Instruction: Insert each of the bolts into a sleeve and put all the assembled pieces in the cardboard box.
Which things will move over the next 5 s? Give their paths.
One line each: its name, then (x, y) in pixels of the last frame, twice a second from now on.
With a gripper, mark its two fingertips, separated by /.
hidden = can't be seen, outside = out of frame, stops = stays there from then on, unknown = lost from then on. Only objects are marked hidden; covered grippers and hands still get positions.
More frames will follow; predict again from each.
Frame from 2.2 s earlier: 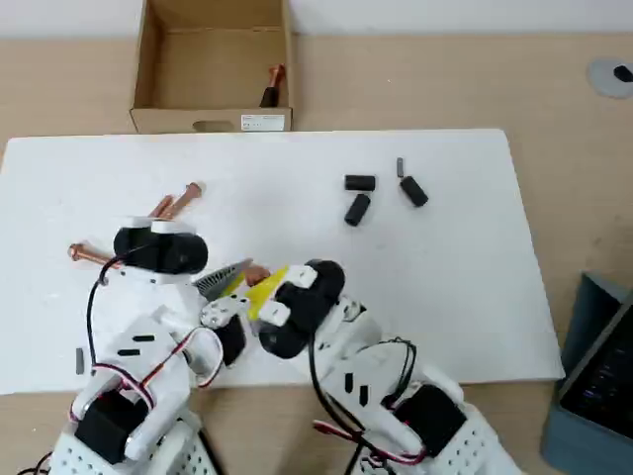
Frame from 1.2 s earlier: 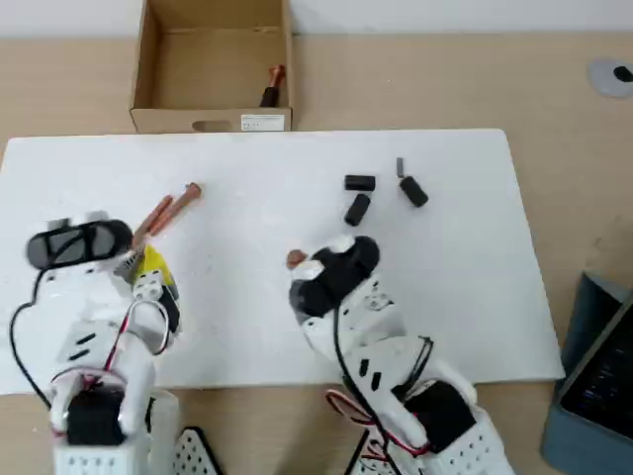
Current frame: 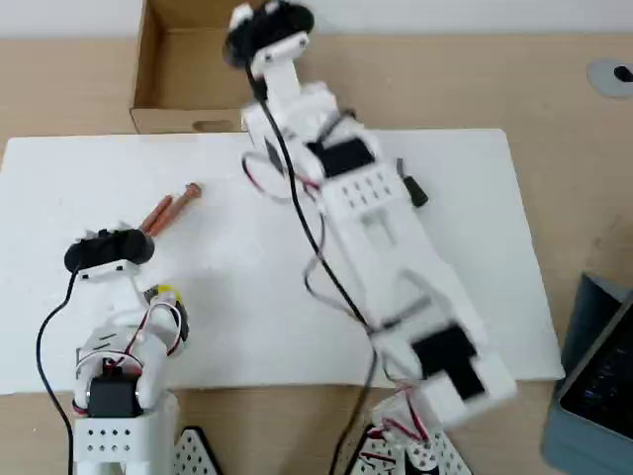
right gripper: (262, 85)/(279, 77) (247, 91)/(263, 81) (235, 97)/(252, 84) (228, 104)/(249, 87) (227, 99)/(255, 79) (246, 104)/(272, 83) (280, 104)/(305, 86) (325, 144)/(354, 136) (325, 196)/(364, 194) (324, 208)/(366, 213) (335, 200)/(372, 210)

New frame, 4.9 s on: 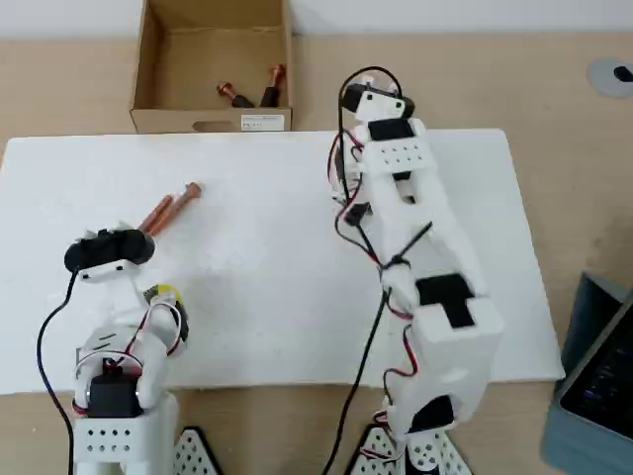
black sleeve: (357, 209) (357, 209) (357, 209) (360, 187) hidden hidden (381, 260) stops
left gripper: (145, 289)/(158, 287) (145, 289)/(158, 287) (145, 289)/(158, 287) (145, 289)/(158, 287) (143, 286)/(155, 283) (130, 268)/(141, 264) (116, 217)/(129, 212) (136, 193)/(153, 195) (153, 194)/(178, 198) (161, 193)/(186, 200) (166, 197)/(193, 206)
right gripper: (335, 199)/(373, 209) (335, 203)/(368, 215) (344, 205)/(367, 215) (346, 183)/(370, 192) (360, 219)/(383, 226) (368, 250)/(391, 253) (369, 263)/(393, 262) stops

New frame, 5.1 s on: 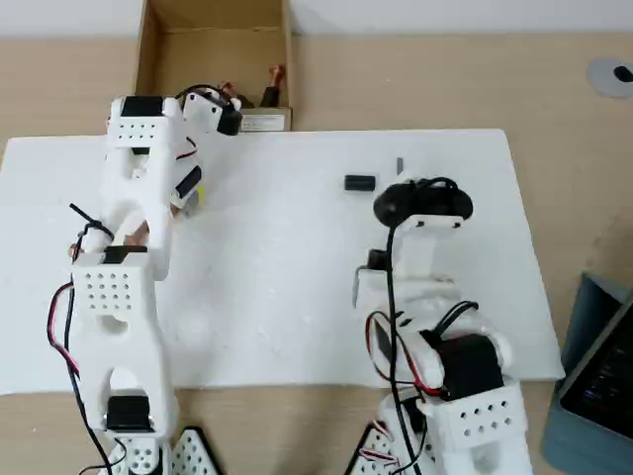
copper bolt: (171, 210) (173, 209) hidden hidden hidden hidden (206, 236) (216, 238) (230, 250) (231, 258) (257, 276)
black sleeve: (378, 260) (379, 260) (384, 253) (389, 252) (356, 260) (314, 272) (272, 283) (261, 287) (260, 288) (260, 287) (267, 285)
left gripper: (167, 198)/(195, 207) (175, 195)/(193, 205) (167, 154)/(181, 161) (178, 186)/(192, 193) (182, 200)/(197, 204) (185, 211)/(202, 211) (187, 222)/(206, 217) (197, 226)/(216, 221) (210, 238)/(231, 233) (211, 245)/(232, 240) (239, 264)/(260, 262)
right gripper: (366, 264)/(390, 262) (367, 264)/(391, 262) (372, 259)/(396, 254) (378, 256)/(401, 250) (346, 266)/(367, 257) (304, 278)/(324, 267) (262, 291)/(282, 277) (252, 295)/(272, 280) (252, 296)/(271, 279) (251, 295)/(270, 278) (256, 292)/(274, 276)

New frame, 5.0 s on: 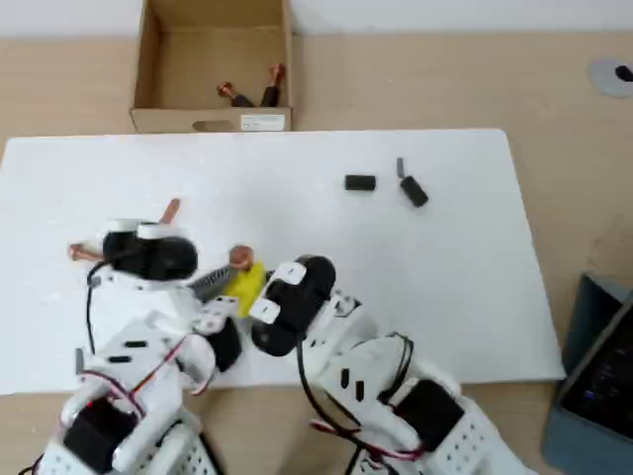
copper bolt: (257, 276) (258, 280) (235, 266) (251, 274) (258, 281) (260, 286) (260, 286) (303, 255) hidden hidden hidden
black sleeve: (267, 285) hidden (262, 288) (260, 283) (260, 284) hidden (262, 289) hidden hidden hidden (254, 46)
left gripper: (239, 264)/(260, 262) (238, 264)/(275, 264) (212, 236)/(252, 239) (230, 267)/(278, 267) (235, 265)/(274, 271) (234, 258)/(272, 266) (218, 240)/(230, 244) (133, 234)/(139, 231) (128, 271)/(139, 271) (130, 278)/(143, 277) (133, 285)/(146, 282)
right gripper: (256, 292)/(274, 276) (256, 294)/(274, 278) (253, 295)/(272, 278) (253, 293)/(271, 277) (253, 293)/(271, 277) (254, 296)/(272, 280) (254, 297)/(272, 280) (296, 266)/(314, 251) (298, 216)/(315, 203) (274, 141)/(293, 130) (251, 65)/(270, 56)

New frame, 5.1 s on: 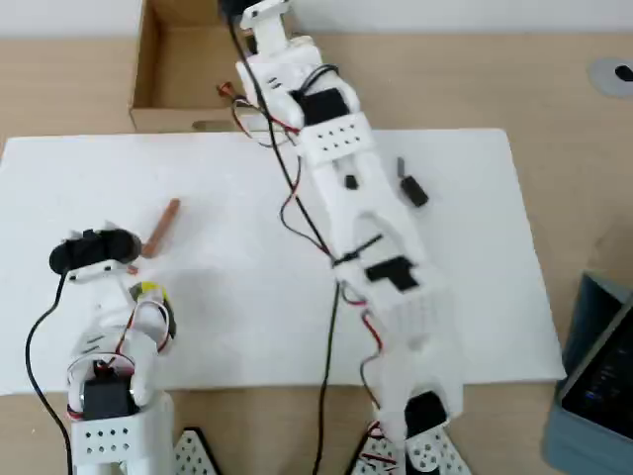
copper bolt: (234, 96) (234, 96) (231, 98) (214, 110) stops
black sleeve: (243, 103) hidden hidden (216, 115) stops
black sleeve: (254, 46) hidden hidden hidden hidden (261, 108) stops
right gripper: (246, 50)/(265, 42) (246, 75)/(265, 65) (245, 95)/(266, 83) (237, 96)/(270, 78) (258, 106)/(287, 88) (281, 116)/(306, 96) (316, 133)/(340, 110) (352, 159)/(372, 133) (361, 192)/(370, 160) (361, 198)/(366, 166) (359, 198)/(363, 171)

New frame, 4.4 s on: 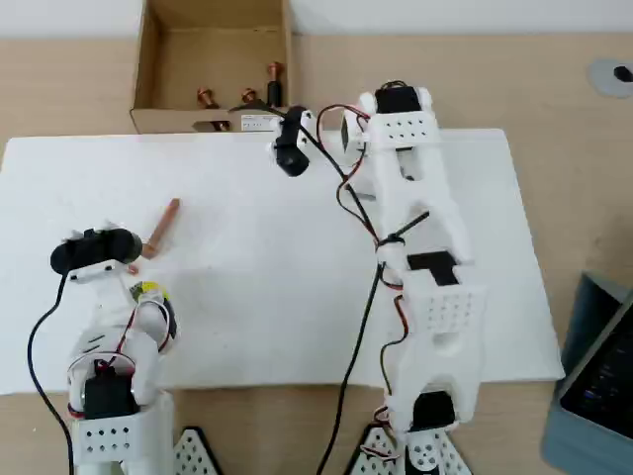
left gripper: (133, 286)/(146, 283) (133, 286)/(146, 283) (133, 286)/(146, 283) (133, 286)/(146, 283) (133, 286)/(146, 283) (133, 286)/(146, 283) (124, 273)/(135, 269) (114, 267)/(117, 268) (104, 264)/(98, 271) (94, 263)/(82, 275) (84, 260)/(74, 276)
right gripper: (361, 198)/(367, 165) (360, 198)/(363, 170) (358, 194)/(361, 173) (345, 176)/(354, 156) (351, 157)/(368, 143) (400, 196)/(421, 188) (436, 243)/(458, 241) (443, 257)/(465, 257) (443, 263)/(466, 263) (442, 267)/(465, 267) (439, 267)/(462, 267)

